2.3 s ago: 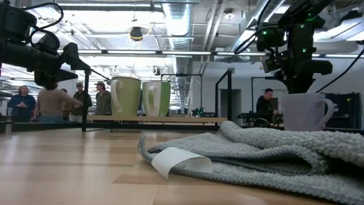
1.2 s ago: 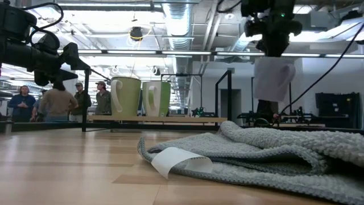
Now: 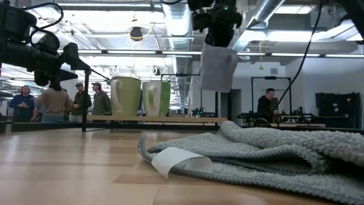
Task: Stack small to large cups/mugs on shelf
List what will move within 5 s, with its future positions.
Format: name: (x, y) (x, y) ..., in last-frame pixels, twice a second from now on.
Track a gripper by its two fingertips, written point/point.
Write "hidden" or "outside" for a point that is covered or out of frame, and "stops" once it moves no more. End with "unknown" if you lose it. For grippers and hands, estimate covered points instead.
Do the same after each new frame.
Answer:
lavender mug: (218, 69) (201, 80) (192, 86) (193, 86) (192, 87) (191, 92) (192, 93) (192, 95) (193, 98) stops
robot's left gripper: (79, 76)/(90, 69) (79, 81)/(91, 74) (77, 83)/(90, 77) (73, 80)/(87, 75) stops
robot's right gripper: (214, 64)/(214, 64) (196, 73)/(196, 73) (196, 79)/(196, 79) (194, 79)/(194, 79) (194, 79)/(194, 79) (192, 84)/(192, 84) (194, 85)/(194, 85) (194, 85)/(194, 85) (194, 86)/(194, 86) (193, 91)/(193, 91) (194, 91)/(194, 91)

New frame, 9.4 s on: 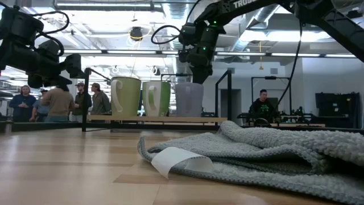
robot's left gripper: (73, 82)/(87, 78) (73, 82)/(87, 78) (74, 83)/(87, 78) (74, 83)/(87, 78) (74, 83)/(87, 78) (74, 83)/(87, 78) (74, 82)/(87, 78) (65, 78)/(81, 76) (59, 77)/(75, 76) (59, 70)/(76, 69) (59, 68)/(76, 67)
robot's right gripper: (193, 91)/(193, 91) (192, 90)/(193, 90) (190, 90)/(192, 90) (194, 87)/(195, 87) (188, 67)/(190, 68) (202, 23)/(204, 24) (231, 1)/(235, 2) (250, 14)/(255, 13) (268, 23)/(272, 23) (275, 50)/(280, 50) (292, 42)/(298, 42)

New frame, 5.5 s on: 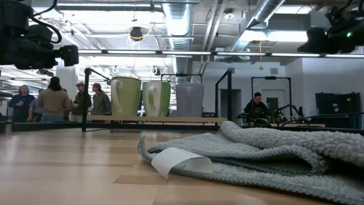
robot's left gripper: (59, 62)/(76, 61) (59, 64)/(76, 63) (59, 65)/(76, 64) (53, 68)/(71, 67) (68, 74)/(83, 74) (72, 76)/(86, 75) (72, 73)/(86, 72) (70, 68)/(84, 68) (70, 72)/(84, 72) stops
robot's right gripper: (298, 49)/(304, 49) (293, 70)/(299, 70) (292, 74)/(298, 74) stops

